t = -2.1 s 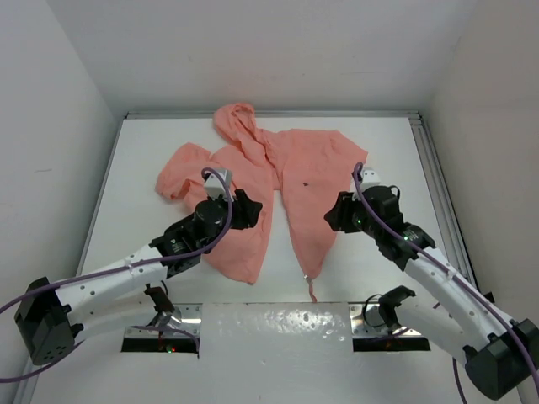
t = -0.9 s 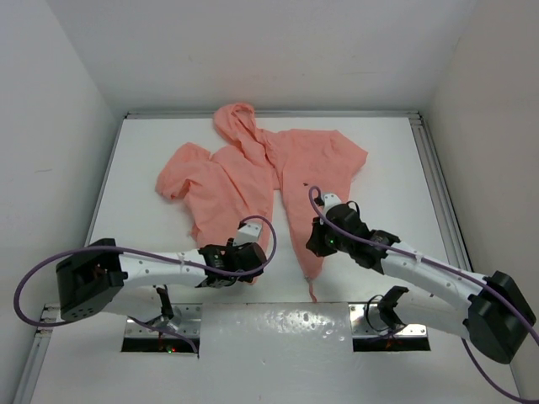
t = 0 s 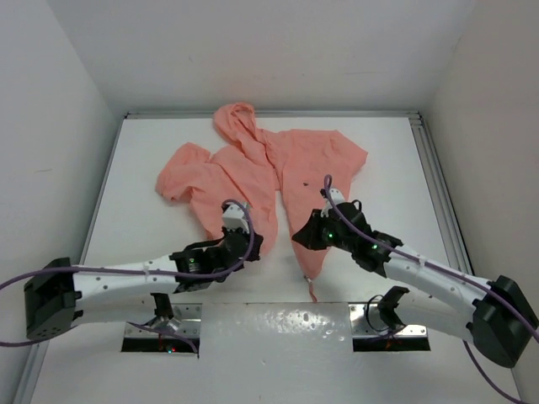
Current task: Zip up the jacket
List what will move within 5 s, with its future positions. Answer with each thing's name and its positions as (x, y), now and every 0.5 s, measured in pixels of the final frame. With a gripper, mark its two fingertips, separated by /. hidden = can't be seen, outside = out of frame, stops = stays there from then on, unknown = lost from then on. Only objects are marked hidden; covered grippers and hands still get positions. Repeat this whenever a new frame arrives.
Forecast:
robot's left gripper: (259, 236)/(262, 236) (251, 228)/(254, 228) (256, 228)/(258, 228) (256, 227)/(259, 227) (246, 221)/(257, 220) (249, 227)/(257, 228) (253, 237)/(260, 241) (256, 242)/(261, 246) (253, 245)/(260, 249) (253, 244)/(260, 248) (259, 245)/(267, 248)
robot's right gripper: (293, 237)/(293, 237) (271, 234)/(279, 236) (263, 240)/(266, 241) (265, 234)/(265, 234) (263, 232)/(263, 232) (260, 233)/(260, 233) (261, 238)/(261, 238) stops

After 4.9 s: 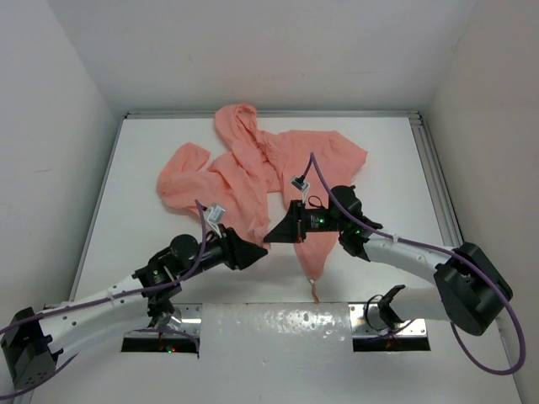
robot's left gripper: (259, 245)/(266, 249) (263, 240)/(268, 243) (265, 240)/(266, 241) (249, 222)/(251, 223) (248, 213)/(250, 214) (255, 217)/(258, 218) (256, 217)/(258, 219) (256, 218)/(258, 219) (255, 216)/(257, 218) (252, 209)/(254, 210) (259, 210)/(261, 210)
robot's right gripper: (264, 238)/(264, 238) (264, 238)/(264, 238) (264, 238)/(264, 238) (267, 234)/(273, 230) (305, 249)/(305, 249) (312, 274)/(318, 272) (312, 276)/(322, 272) (313, 274)/(316, 273) (304, 276)/(304, 276) (282, 233)/(282, 233) (283, 220)/(283, 220)

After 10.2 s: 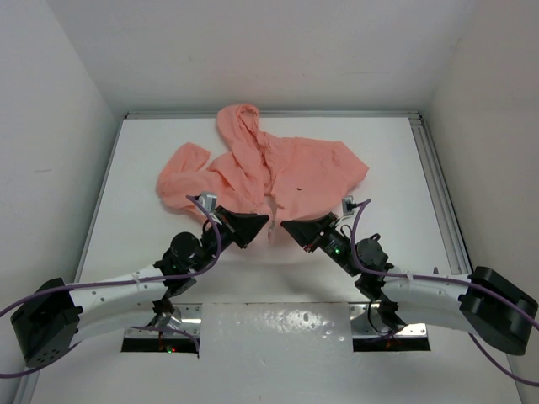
salmon pink hooded jacket: (264, 177) (264, 177) (264, 179) (264, 182) (264, 185) (264, 186) (264, 186) (264, 186) (264, 188) (265, 191) (265, 192)
robot's left gripper: (266, 214)/(268, 215) (268, 217)/(269, 218) (266, 221)/(268, 221) (268, 230)/(268, 231) (270, 238)/(271, 238) (275, 237)/(277, 237) (273, 238)/(275, 238) (271, 239)/(272, 240) (276, 250)/(278, 251) (275, 262)/(276, 263) (274, 265)/(276, 266)
robot's right gripper: (282, 221)/(282, 221) (282, 220)/(282, 220) (281, 219)/(281, 219) (280, 219)/(280, 219) (281, 227)/(281, 227) (269, 225)/(269, 225) (272, 218)/(272, 218) (278, 221)/(278, 221) (279, 224)/(279, 224) (281, 237)/(297, 234) (277, 274)/(285, 271)

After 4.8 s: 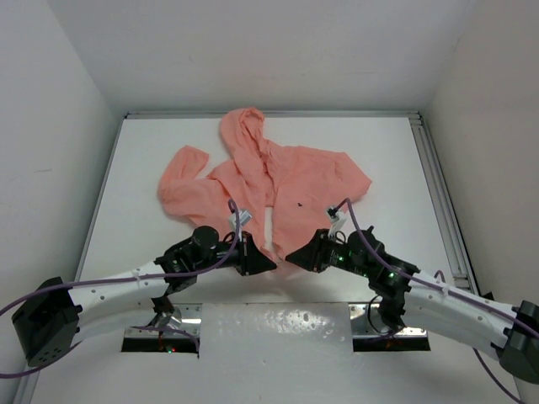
salmon pink hooded jacket: (265, 192) (265, 193) (265, 193) (265, 193) (264, 194) (264, 193) (264, 190) (264, 191) (264, 196) (274, 182) (275, 181)
robot's left gripper: (275, 264)/(276, 265) (273, 266)/(275, 267) (273, 267)/(274, 268) (271, 268)/(272, 269) (267, 273)/(269, 275) (262, 272)/(264, 273) (270, 287)/(271, 288) (254, 229)/(260, 231) (211, 225)/(215, 223) (247, 181)/(255, 177) (239, 238)/(246, 237)
robot's right gripper: (286, 257)/(287, 256) (275, 280)/(281, 276) (271, 281)/(277, 278) (275, 280)/(275, 280) (258, 251)/(258, 251) (242, 250)/(242, 250) (255, 204)/(255, 204) (273, 215)/(273, 215) (279, 245)/(279, 245) (262, 250)/(262, 250) (261, 242)/(261, 242)

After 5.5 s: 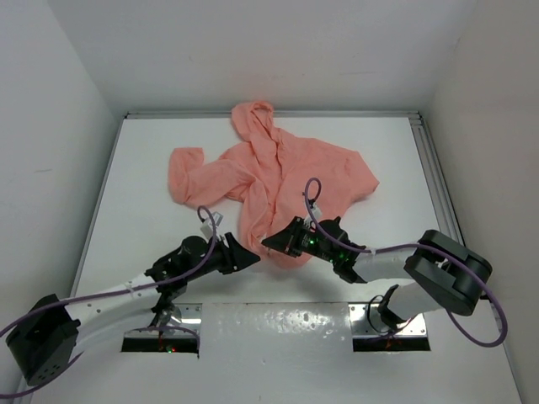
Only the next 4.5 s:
salmon pink hooded jacket: (275, 181) (275, 181) (275, 181) (275, 180) (274, 180) (273, 179) (270, 182) (275, 179) (280, 171) (285, 165)
robot's left gripper: (251, 258)/(259, 257) (256, 259)/(263, 258) (257, 256)/(266, 254) (256, 252)/(263, 250) (259, 251)/(260, 250) (257, 254)/(259, 253) (248, 254)/(250, 254) (231, 239)/(233, 239) (224, 240)/(226, 240) (247, 232)/(265, 236)
robot's right gripper: (263, 241)/(263, 241) (261, 244)/(261, 244) (258, 247)/(258, 247) (257, 249)/(257, 249) (256, 250)/(256, 250) (246, 209)/(246, 209) (270, 140)/(270, 140) (297, 72)/(297, 72) (328, 68)/(328, 68) (322, 78)/(322, 78)

